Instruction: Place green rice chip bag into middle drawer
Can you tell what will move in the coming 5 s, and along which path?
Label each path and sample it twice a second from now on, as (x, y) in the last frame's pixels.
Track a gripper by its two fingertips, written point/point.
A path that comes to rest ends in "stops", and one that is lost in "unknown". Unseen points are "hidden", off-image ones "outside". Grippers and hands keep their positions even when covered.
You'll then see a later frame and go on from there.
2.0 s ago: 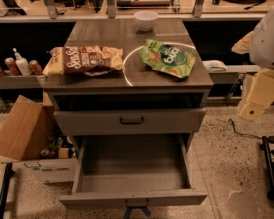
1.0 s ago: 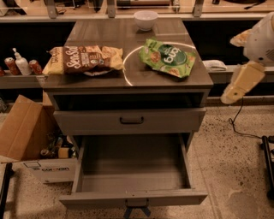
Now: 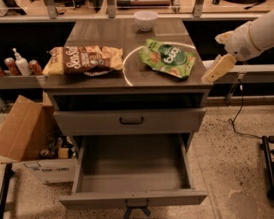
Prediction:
green rice chip bag: (167, 59) (167, 59) (167, 59) (167, 59) (167, 59) (167, 59) (167, 59) (162, 56) (159, 59) (156, 65) (154, 71)
robot gripper: (204, 80)/(216, 39) (191, 73)/(204, 35) (179, 68)/(194, 34) (173, 68)/(189, 37) (167, 69)/(183, 39) (163, 70)/(178, 43) (163, 69)/(173, 49) (161, 67)/(168, 50) (160, 70)/(165, 54) (158, 75)/(163, 60) (157, 81)/(161, 66)

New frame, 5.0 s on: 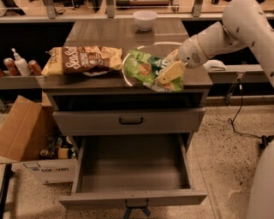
green rice chip bag: (154, 71) (152, 77) (150, 83) (148, 88) (147, 90) (146, 92) (145, 94) (142, 112) (142, 139) (146, 158) (151, 177)
robot gripper: (157, 81)/(161, 66) (155, 87)/(158, 71) (154, 93)/(156, 77) (152, 98)/(154, 80) (152, 101)/(153, 81) (151, 103)/(152, 81) (150, 104)/(150, 81) (146, 122)/(146, 99) (146, 149)/(146, 128) (150, 168)/(150, 148) (155, 186)/(155, 169)

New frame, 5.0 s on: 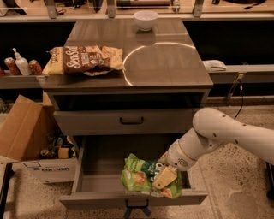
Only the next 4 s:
green rice chip bag: (151, 177) (153, 177) (161, 177) (163, 168) (164, 159) (163, 153) (158, 152) (158, 159) (160, 160)
robot gripper: (155, 186)/(155, 169) (156, 186)/(157, 169) (163, 186)/(164, 170) (163, 176)/(165, 162) (164, 166)/(166, 153) (162, 159)/(165, 148) (157, 157)/(161, 147) (153, 160)/(160, 144) (149, 165)/(158, 143)

